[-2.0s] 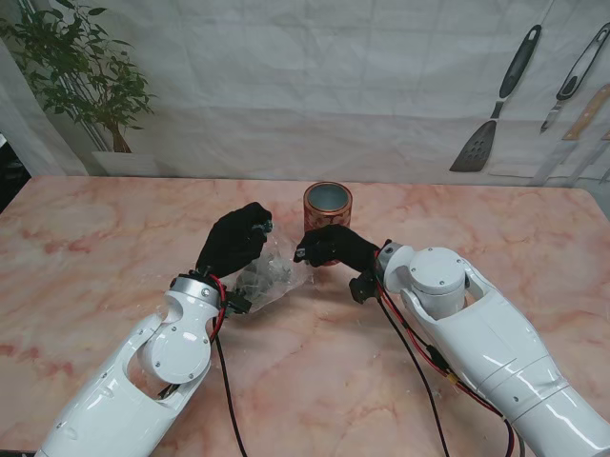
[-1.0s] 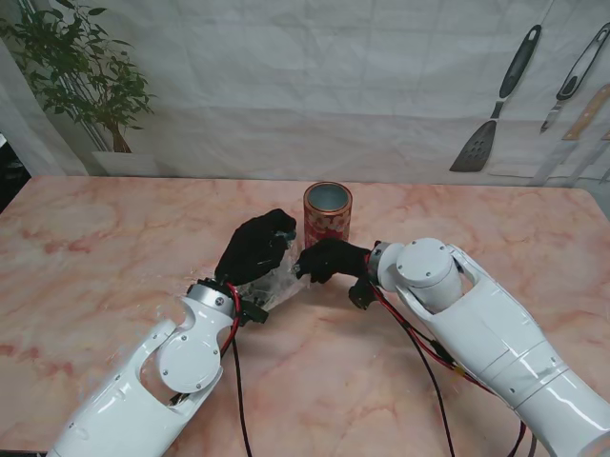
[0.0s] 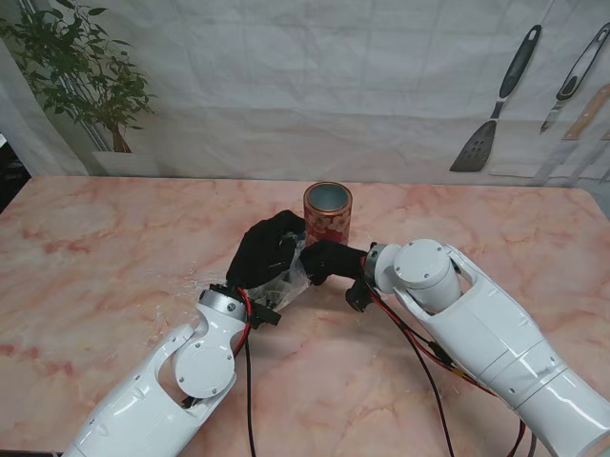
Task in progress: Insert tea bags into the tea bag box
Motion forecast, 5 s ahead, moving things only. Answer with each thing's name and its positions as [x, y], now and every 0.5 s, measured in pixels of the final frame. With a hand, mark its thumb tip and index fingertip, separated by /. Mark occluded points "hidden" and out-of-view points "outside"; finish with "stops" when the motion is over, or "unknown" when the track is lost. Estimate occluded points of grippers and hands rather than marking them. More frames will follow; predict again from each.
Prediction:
clear plastic bag of tea bags: [276, 276] [279, 275] [281, 276] [285, 278] [287, 276] [284, 274] [287, 275] [287, 275] [292, 275] [298, 271] [303, 264]
small translucent tea bag: [283, 275] [286, 274] [287, 275] [290, 276] [291, 275] [290, 272] [291, 272] [291, 271] [299, 267] [305, 262] [310, 252]
small translucent tea bag: [272, 285] [275, 286] [277, 287] [281, 287] [283, 285] [282, 285] [284, 285] [284, 286] [288, 285] [295, 282] [300, 275]
left black-gloved robot hand: [300, 237]/[303, 229] [307, 243]/[310, 234] [310, 244]/[313, 235] [298, 238]/[301, 230] [292, 233]/[295, 226] [307, 236]/[309, 228] [310, 238]/[312, 230] [308, 239]/[311, 231] [292, 234]/[295, 226] stops
right black-gloved robot hand: [296, 262]/[295, 269] [294, 264]/[291, 270] [294, 264]/[290, 270] [299, 259]/[297, 265] [298, 261]/[297, 257] [298, 261]/[295, 266] [298, 262]/[295, 266] [297, 261]/[294, 264] [305, 257]/[300, 254] [306, 251]/[304, 247] [308, 240]/[306, 235]

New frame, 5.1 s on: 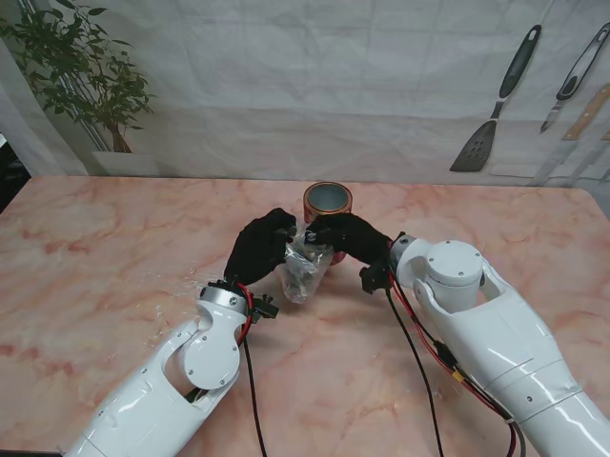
clear plastic bag of tea bags: [304, 263] [307, 255] [306, 248] [306, 254] [281, 274] [270, 272] [265, 272] stops
small translucent tea bag: [311, 250] [315, 242] [318, 231] [326, 223] [324, 216] [325, 198] [331, 174] [332, 178] [332, 184] [330, 188] [327, 191]
small translucent tea bag: [301, 273] [306, 265] [307, 257] [303, 264] [279, 276] [272, 273] stops
left black-gloved robot hand: [291, 235]/[294, 227] [290, 236]/[293, 228] [285, 231]/[287, 224] [285, 231]/[287, 224] [280, 233]/[281, 225] [270, 233]/[272, 226] [263, 233]/[265, 226] stops
right black-gloved robot hand: [309, 238]/[307, 232] [312, 227]/[311, 221] [317, 215]/[315, 208] [323, 204]/[315, 202] [323, 198]/[315, 196] [325, 181]/[319, 180] [327, 157]/[321, 160] [329, 161]/[324, 164] [331, 170]/[326, 173] [330, 173]/[326, 177] [329, 175]/[323, 177]

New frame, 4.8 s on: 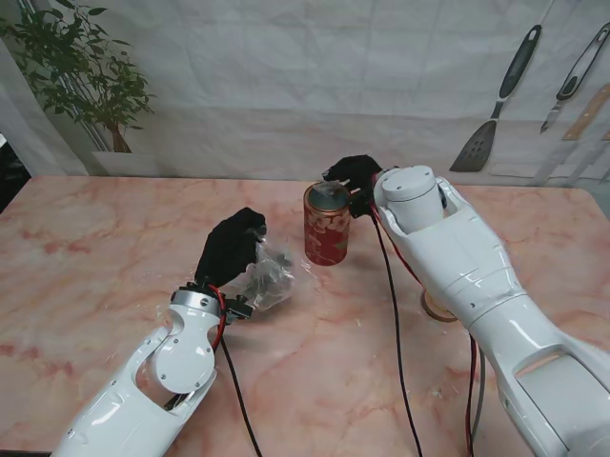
clear plastic bag of tea bags: [265, 272] [265, 272] [265, 271] [265, 271] [265, 271] [265, 270] [265, 267] [279, 258] [287, 253] [291, 252] [295, 253]
small translucent tea bag: [328, 189] [326, 194] [326, 197] [326, 200] [326, 202] hidden hidden hidden hidden hidden hidden
small translucent tea bag: [271, 270] [271, 270] [271, 270] [271, 270] [271, 270] [271, 270] [270, 267] [278, 262] [284, 259] [289, 259] [293, 260]
left black-gloved robot hand: [262, 233]/[264, 226] [262, 233]/[264, 226] [262, 233]/[264, 225] [262, 232]/[264, 225] [262, 232]/[264, 224] [262, 231]/[264, 224] [261, 228]/[262, 221] [270, 217]/[272, 210] [284, 211]/[286, 204] [297, 212]/[300, 204] [310, 215]/[314, 206]
right black-gloved robot hand: [328, 174]/[324, 178] [331, 176]/[320, 175] [331, 178]/[322, 176] [330, 179]/[325, 179] [328, 180]/[329, 183] [325, 180]/[328, 185] [323, 188]/[321, 194] [313, 207]/[311, 214] [306, 226]/[302, 232] [308, 233]/[304, 240] [311, 238]/[308, 246]

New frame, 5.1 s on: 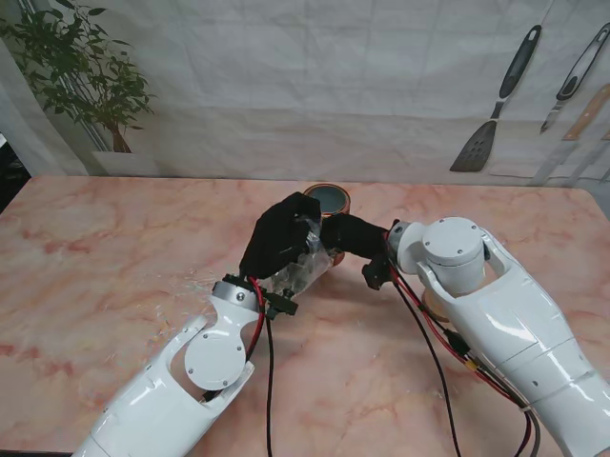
clear plastic bag of tea bags: [298, 259] [298, 261] [298, 263] [299, 263] [300, 261] [308, 253] [313, 243] [313, 237] [306, 242] [283, 252] [255, 243]
small translucent tea bag: [296, 264] [297, 265] [299, 263] [300, 261] [304, 258] [312, 247] [318, 235] [320, 227] [320, 221] [327, 204] [340, 192]
left black-gloved robot hand: [315, 222]/[318, 212] [315, 222]/[318, 212] [317, 223]/[321, 214] [318, 226]/[322, 217] [311, 223]/[315, 214] [298, 219]/[302, 212] [298, 220]/[301, 212] [294, 219]/[297, 211] [288, 215]/[291, 208] [277, 212]/[280, 205] [246, 208]/[249, 201]
right black-gloved robot hand: [311, 241]/[307, 248] [311, 246]/[307, 253] [308, 249]/[304, 255] [308, 249]/[304, 252] [313, 244]/[309, 242] [320, 237]/[315, 229] [324, 220]/[319, 212] [324, 213]/[319, 205] [328, 212]/[320, 201] [336, 196]/[327, 186] [349, 184]/[344, 176]

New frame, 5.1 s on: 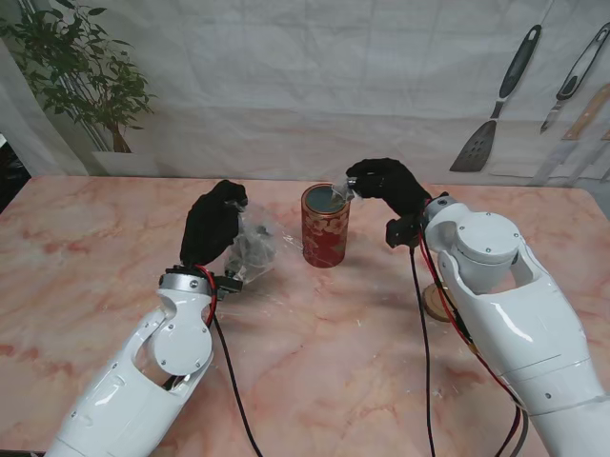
clear plastic bag of tea bags: [251, 242] [232, 243] [231, 244] [231, 245] [233, 246] [233, 246] [233, 246] [226, 244] [221, 243] [216, 242] [204, 242]
small translucent tea bag: [342, 190] [348, 183] [340, 186] [331, 189] [328, 189] hidden hidden hidden hidden hidden hidden
left black-gloved robot hand: [242, 208]/[245, 200] [218, 207]/[221, 199] [218, 207]/[221, 199] [217, 207]/[220, 200] [218, 208]/[221, 200] [219, 208]/[222, 200] [219, 208]/[222, 200] [213, 206]/[216, 198] [210, 206]/[212, 198] [205, 205]/[208, 197] [194, 204]/[197, 197]
right black-gloved robot hand: [351, 183]/[347, 174] [357, 173]/[355, 167] [347, 177]/[345, 171] [337, 180]/[336, 175] [330, 178]/[323, 172] [329, 179]/[323, 169] [329, 180]/[323, 166] [340, 176]/[341, 169] [358, 204]/[357, 191] [374, 240]/[370, 218] [379, 255]/[375, 232]

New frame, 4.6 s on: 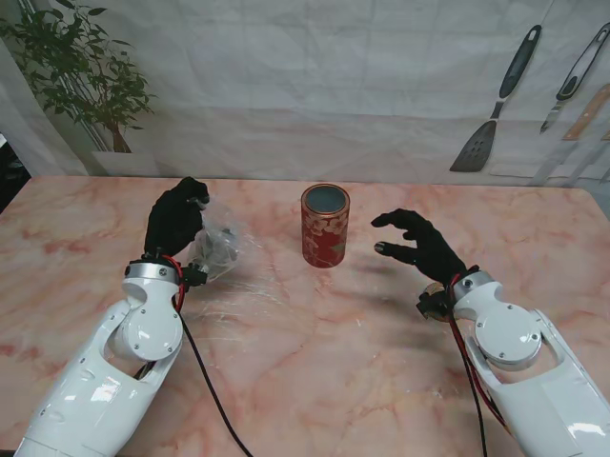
clear plastic bag of tea bags: [214, 241] [200, 243] [187, 247] [174, 254] [172, 260] [177, 263] [178, 261] stops
left black-gloved robot hand: [204, 205]/[207, 197] [191, 203]/[194, 196] [177, 204]/[181, 198] [163, 207]/[167, 201] [166, 218]/[161, 205] [182, 225]/[167, 199] [205, 236]/[192, 203] [232, 255]/[223, 218] [235, 263]/[226, 226] [239, 271]/[229, 235] [242, 278]/[233, 243]
right black-gloved robot hand: [376, 248]/[373, 224] [380, 257]/[376, 234] [381, 263]/[377, 240] [380, 264]/[377, 241] [380, 265]/[376, 242] [379, 266]/[376, 243] [380, 270]/[376, 246] [380, 276]/[377, 250] [393, 290]/[393, 264] [407, 304]/[409, 277] [420, 318]/[425, 291]

